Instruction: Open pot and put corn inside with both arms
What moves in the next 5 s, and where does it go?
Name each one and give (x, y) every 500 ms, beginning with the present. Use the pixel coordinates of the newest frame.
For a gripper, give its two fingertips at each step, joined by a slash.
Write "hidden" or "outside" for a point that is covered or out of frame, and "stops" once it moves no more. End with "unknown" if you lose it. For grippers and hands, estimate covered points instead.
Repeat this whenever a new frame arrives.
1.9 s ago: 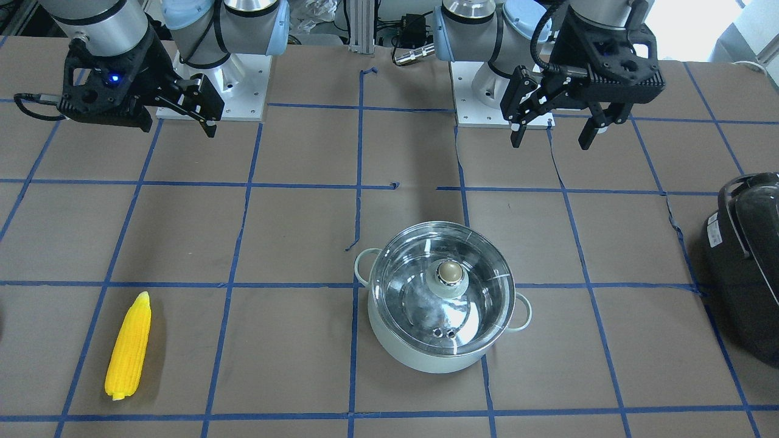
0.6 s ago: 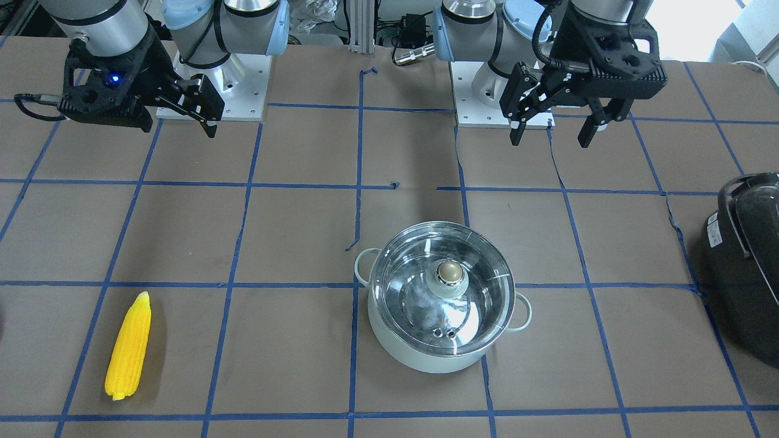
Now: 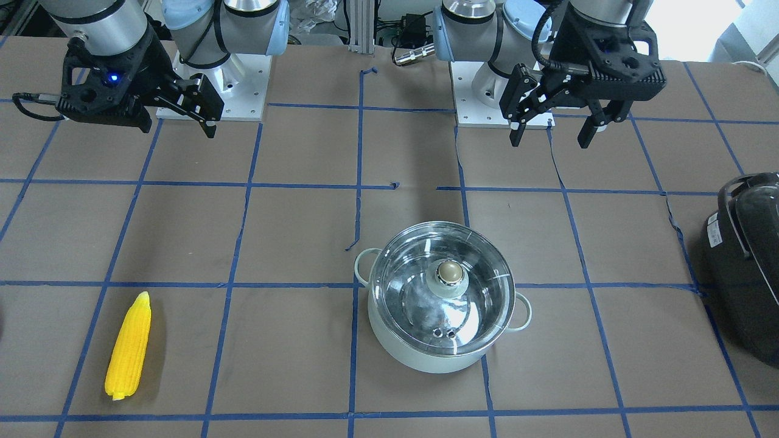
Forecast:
yellow corn cob: (129, 346) (129, 346) (129, 346) (129, 346) (129, 346) (129, 346) (129, 346) (129, 346) (129, 346) (129, 346) (146, 343)
glass pot lid: (443, 286) (443, 286) (443, 286) (443, 286) (443, 286) (443, 286) (443, 286) (443, 286) (484, 283) (533, 280) (574, 283)
robot's left gripper: (578, 145)/(516, 144) (585, 143)/(521, 142) (560, 185)/(497, 186) (513, 253)/(454, 257) (496, 276)/(439, 279) (482, 285)/(429, 288) (473, 283)/(429, 285) (468, 282)/(431, 284) (458, 271)/(430, 271) (553, 262)/(523, 264) (665, 278)/(641, 281)
robot's right gripper: (212, 133)/(153, 128) (213, 133)/(153, 128) (214, 133)/(155, 129) (213, 134)/(154, 129) (205, 148)/(146, 141) (183, 218)/(127, 210) (154, 271)/(97, 266) (143, 315)/(86, 316) (151, 332)/(97, 335) (156, 337)/(112, 339) (137, 343)/(115, 343)

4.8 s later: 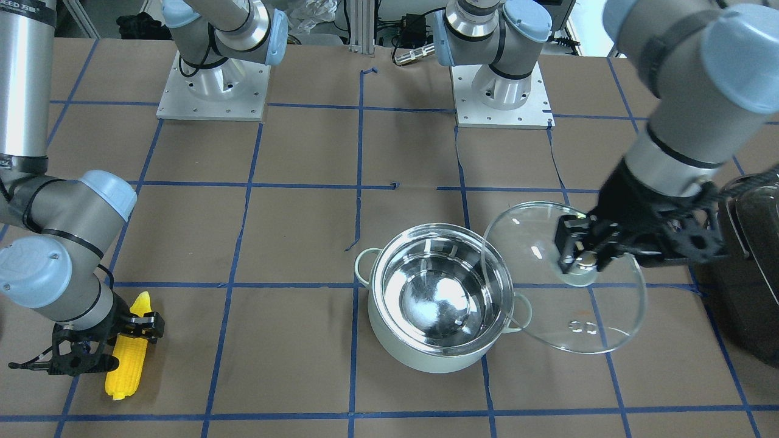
yellow corn cob: (129, 346) (179, 338) (225, 331) (306, 317) (408, 300) (448, 295) (444, 298) stops
glass pot lid: (565, 277) (593, 294) (618, 310) (614, 312) (608, 313) stops
robot's left gripper: (652, 272)/(626, 275) (659, 300)/(635, 302) (639, 310)/(617, 311) (633, 311)/(612, 312) (630, 310)/(609, 311) (632, 309)/(606, 311) (644, 307)/(601, 310) (624, 283)/(573, 286) (584, 220)/(526, 224) (566, 184)/(504, 186) (571, 174)/(508, 177)
robot's right gripper: (147, 340)/(118, 341) (148, 340)/(124, 340) (296, 310)/(270, 309) (413, 287)/(394, 286) (449, 274)/(432, 273) (468, 273)/(432, 274) (459, 263)/(405, 263) (331, 244)/(271, 234) (230, 187)/(165, 181) (167, 157)/(100, 152) (182, 138)/(117, 135)

